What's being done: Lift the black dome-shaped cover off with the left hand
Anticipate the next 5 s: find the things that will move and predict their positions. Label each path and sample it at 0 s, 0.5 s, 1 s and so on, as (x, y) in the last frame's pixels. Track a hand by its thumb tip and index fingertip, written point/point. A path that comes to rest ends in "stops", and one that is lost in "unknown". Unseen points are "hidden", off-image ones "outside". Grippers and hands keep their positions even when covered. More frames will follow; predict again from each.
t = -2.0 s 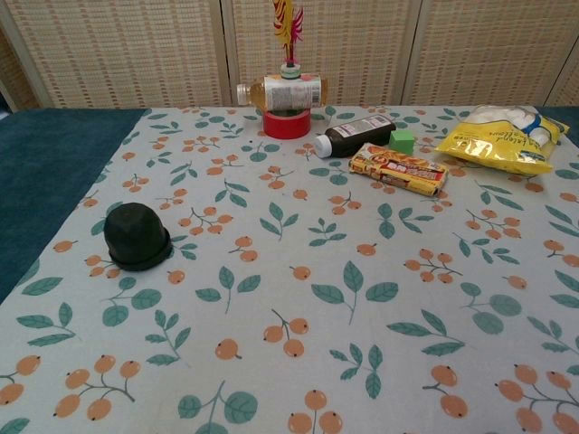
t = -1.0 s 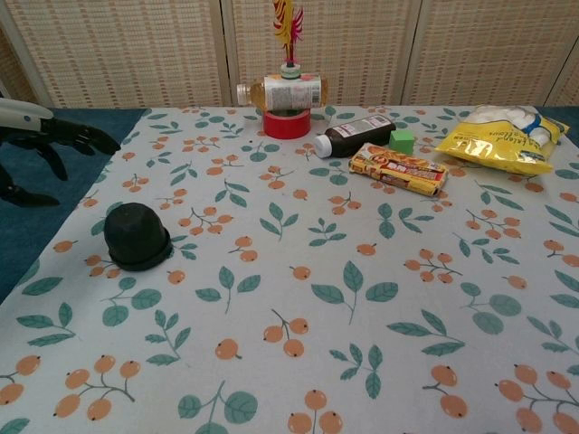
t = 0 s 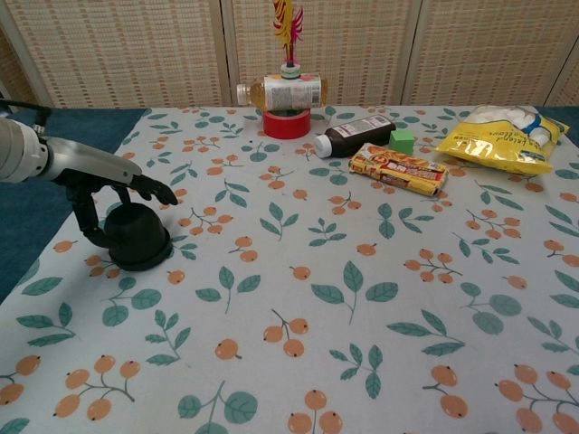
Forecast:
black dome-shaped cover: (136, 234) (136, 234) (136, 234) (128, 234) (103, 213) (74, 113) (109, 210) (106, 190) (86, 185) (82, 165) (118, 201)
black round tray: (140, 248) (140, 248) (140, 248) (132, 249) (109, 227) (91, 130) (125, 226) (118, 203) (95, 196) (94, 177) (132, 215)
left robot hand: (118, 245)/(168, 203) (115, 248)/(166, 209) (112, 254)/(168, 231) (109, 256)/(159, 231) (88, 238)/(137, 204) (63, 141)/(114, 99) (92, 229)/(153, 194) (89, 209)/(146, 178) (71, 208)/(125, 177) (69, 184)/(117, 152) (101, 215)/(156, 184)

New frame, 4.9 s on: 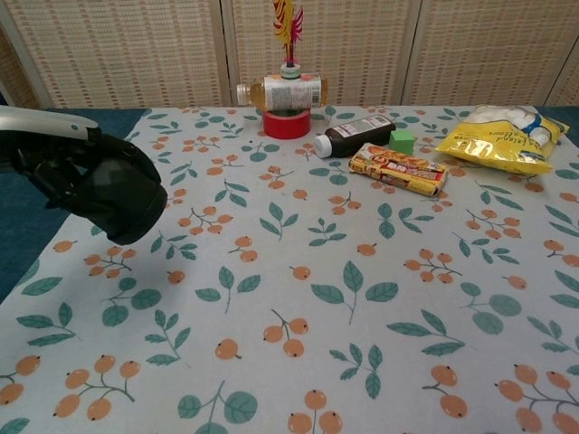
black dome-shaped cover: (120, 199) (110, 208) (113, 224) (118, 224) (121, 224) (121, 224) (119, 226) (123, 227) (127, 228) (127, 228) (131, 220)
black round tray: (136, 214) (119, 219) (121, 237) (124, 237) (126, 237) (126, 237) (124, 239) (129, 240) (132, 241) stops
left robot hand: (101, 212)/(159, 183) (98, 225)/(141, 192) (99, 243)/(147, 205) (103, 237)/(158, 187) (97, 225)/(152, 168) (87, 233)/(139, 178) (91, 232)/(129, 195) (96, 231)/(130, 199) (98, 236)/(138, 196) (99, 241)/(146, 192) (106, 233)/(145, 195)

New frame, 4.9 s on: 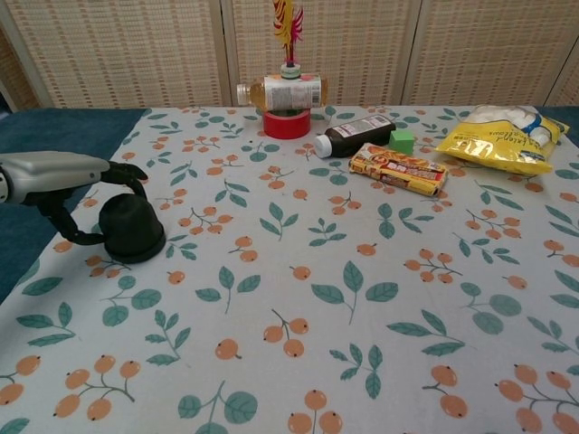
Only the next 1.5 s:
black dome-shaped cover: (130, 225) (132, 202) (87, 212) (52, 220)
left robot hand: (106, 237)/(145, 200) (109, 216)/(146, 176) (65, 226)/(104, 184) (31, 234)/(71, 191)

